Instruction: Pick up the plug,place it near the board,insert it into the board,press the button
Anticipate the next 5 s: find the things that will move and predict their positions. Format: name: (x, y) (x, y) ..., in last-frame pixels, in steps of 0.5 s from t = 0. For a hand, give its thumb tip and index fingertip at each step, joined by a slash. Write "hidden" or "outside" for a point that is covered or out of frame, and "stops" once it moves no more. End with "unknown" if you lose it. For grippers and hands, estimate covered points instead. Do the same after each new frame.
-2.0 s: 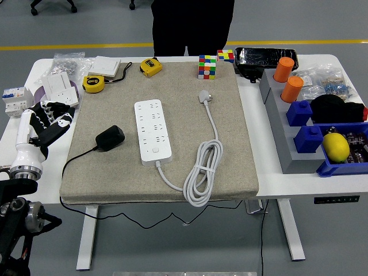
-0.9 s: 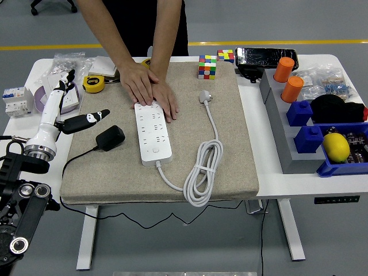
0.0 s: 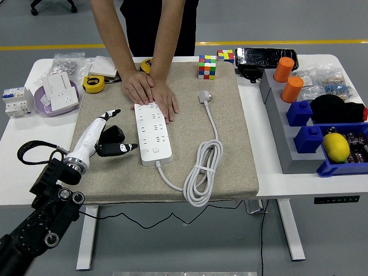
black power adapter plug: (110, 138) (110, 138) (110, 138) (110, 138) (112, 135) (120, 124) (134, 123) (134, 125) (132, 127) stops
white and black robot hand: (137, 145)/(120, 110) (132, 145)/(119, 118) (125, 147)/(114, 125) (123, 147)/(112, 127) (123, 141)/(110, 125) (131, 132)/(118, 113) (143, 133)/(133, 112) (143, 134)/(133, 114) (142, 136)/(132, 115) (142, 137)/(133, 116) (142, 138)/(138, 113)

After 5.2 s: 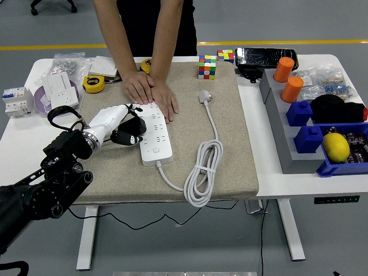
white and black robot hand: (142, 139)/(141, 110) (146, 134)/(138, 104) (147, 121)/(133, 108) (161, 134)/(148, 120) (170, 137)/(156, 121) (175, 137)/(162, 119) (175, 137)/(162, 113) (174, 137)/(160, 106) (155, 155)/(153, 132) (142, 158)/(149, 151) (140, 156)/(147, 150)

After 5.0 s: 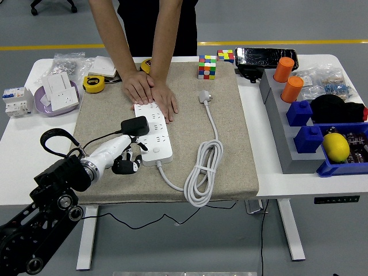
white and black robot hand: (140, 156)/(147, 150) (148, 158)/(155, 145) (149, 161)/(157, 147) (150, 162)/(157, 151) (149, 161)/(156, 151) (147, 157)/(155, 147) (144, 127)/(150, 116) (144, 115)/(128, 91) (145, 116)/(122, 86) (152, 138)/(147, 111) (153, 149)/(158, 135)

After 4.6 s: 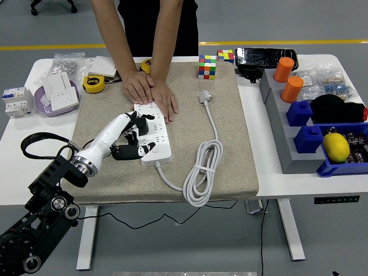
white and black robot hand: (154, 144)/(154, 118) (152, 150)/(159, 139) (152, 158)/(158, 143) (151, 164)/(157, 146) (150, 166)/(156, 149) (150, 167)/(156, 149) (153, 148)/(158, 131) (156, 116)/(154, 99) (157, 112)/(143, 91) (156, 121)/(144, 93) (131, 101)/(120, 80)

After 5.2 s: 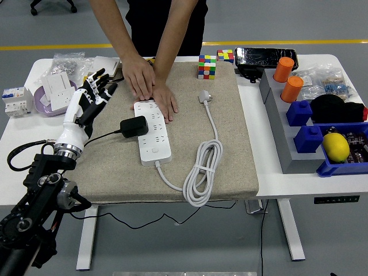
white and black robot hand: (116, 85)/(104, 70) (28, 72)/(53, 66) (2, 75)/(32, 69) (0, 78)/(29, 72) (1, 78)/(33, 75) (7, 76)/(37, 74) (55, 91)/(60, 68) (135, 113)/(123, 86) (147, 137)/(139, 102) (152, 136)/(141, 110) (151, 134)/(138, 113)
human hand on the left: (155, 83)/(151, 96) (138, 107)/(144, 127) (138, 114)/(144, 132) (139, 113)/(146, 129) (138, 114)/(145, 132) (143, 112)/(145, 134) (148, 85)/(148, 99) stops
human hand on the right: (131, 109)/(167, 123) (132, 105)/(169, 123) (132, 104)/(161, 118) (133, 103)/(160, 116) (132, 103)/(159, 116) (133, 103)/(162, 113) (132, 109)/(167, 122) stops

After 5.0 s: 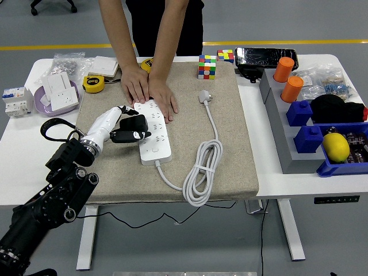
black power adapter plug: (134, 125) (134, 125) (133, 125) (130, 122) (122, 115) (109, 119) (109, 128) (108, 132) stops
white and black robot hand: (151, 134)/(138, 113) (144, 135)/(131, 115) (141, 134)/(128, 116) (138, 131)/(124, 114) (131, 123)/(116, 107) (118, 127)/(102, 111) (119, 136)/(105, 120) (122, 137)/(108, 116) (115, 115)/(108, 103) (51, 82)/(65, 78) (14, 75)/(41, 72)
human hand on the left: (147, 86)/(148, 101) (147, 86)/(148, 101) (147, 86)/(148, 101) (147, 86)/(148, 101) (147, 86)/(148, 101) (147, 86)/(148, 101) (147, 86)/(148, 101) (145, 78)/(145, 93) outside outside outside
human hand on the right: (131, 109)/(167, 122) (131, 109)/(167, 122) (131, 109)/(167, 122) (131, 109)/(167, 122) (131, 109)/(167, 122) (131, 109)/(167, 122) (131, 109)/(167, 122) (131, 107)/(168, 122) (133, 98)/(172, 119) (167, 48)/(186, 59) outside

